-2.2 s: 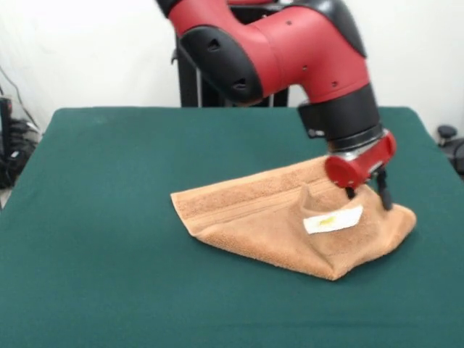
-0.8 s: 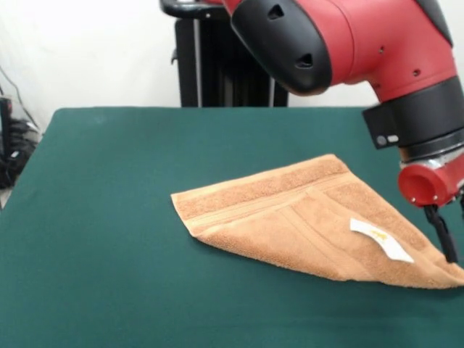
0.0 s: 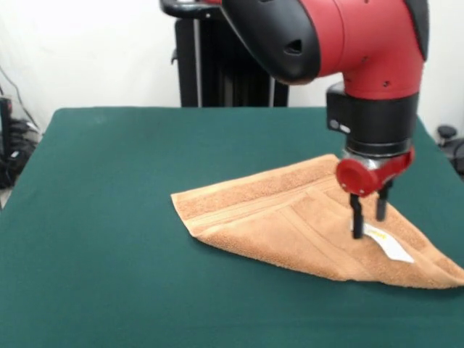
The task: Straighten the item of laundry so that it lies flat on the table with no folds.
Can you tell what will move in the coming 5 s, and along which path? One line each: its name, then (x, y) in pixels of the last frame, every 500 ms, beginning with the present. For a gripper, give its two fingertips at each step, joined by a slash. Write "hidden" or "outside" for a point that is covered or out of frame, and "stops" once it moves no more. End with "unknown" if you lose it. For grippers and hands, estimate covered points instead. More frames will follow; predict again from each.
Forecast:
gripper: (386, 223)/(369, 237) (340, 214)/(321, 226) (315, 217)/(294, 229) (312, 201)/(292, 214) (324, 190)/(306, 203) (337, 190)/(320, 203) (339, 192)/(322, 206) stops

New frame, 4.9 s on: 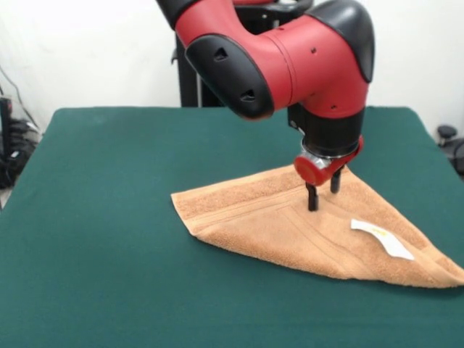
orange towel: (320, 225) (320, 225) (319, 226) (319, 228) (319, 228) (319, 228) (319, 230) (318, 236) (315, 241) stops
gripper: (337, 193)/(321, 207) (336, 194)/(320, 208) (332, 197)/(317, 211) (331, 200)/(316, 214) (323, 209)/(320, 212) (321, 212)/(321, 212) (320, 213)/(320, 213) (314, 238)/(314, 238) (304, 266)/(304, 266) (316, 268)/(293, 281) (329, 271)/(305, 284)

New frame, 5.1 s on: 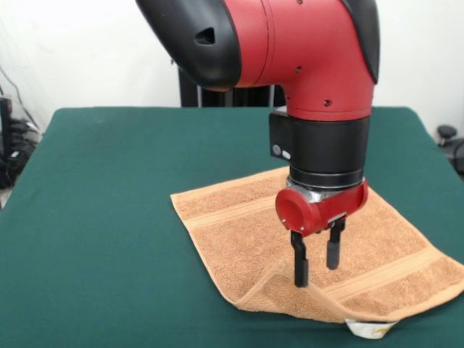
gripper: (335, 271)/(312, 284) (366, 258)/(343, 272) (396, 234)/(373, 250) (383, 240)/(358, 256) (358, 239)/(333, 255) (339, 222)/(315, 239) (336, 229)/(317, 248) (337, 237)/(320, 257) (327, 242)/(312, 262) (317, 270)/(303, 291) (322, 320)/(309, 341)

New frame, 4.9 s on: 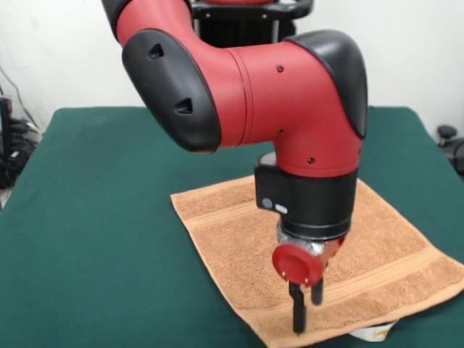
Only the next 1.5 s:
gripper: (320, 305)/(307, 326) (321, 334)/outside (335, 305)/(320, 326) (359, 242)/(340, 262)

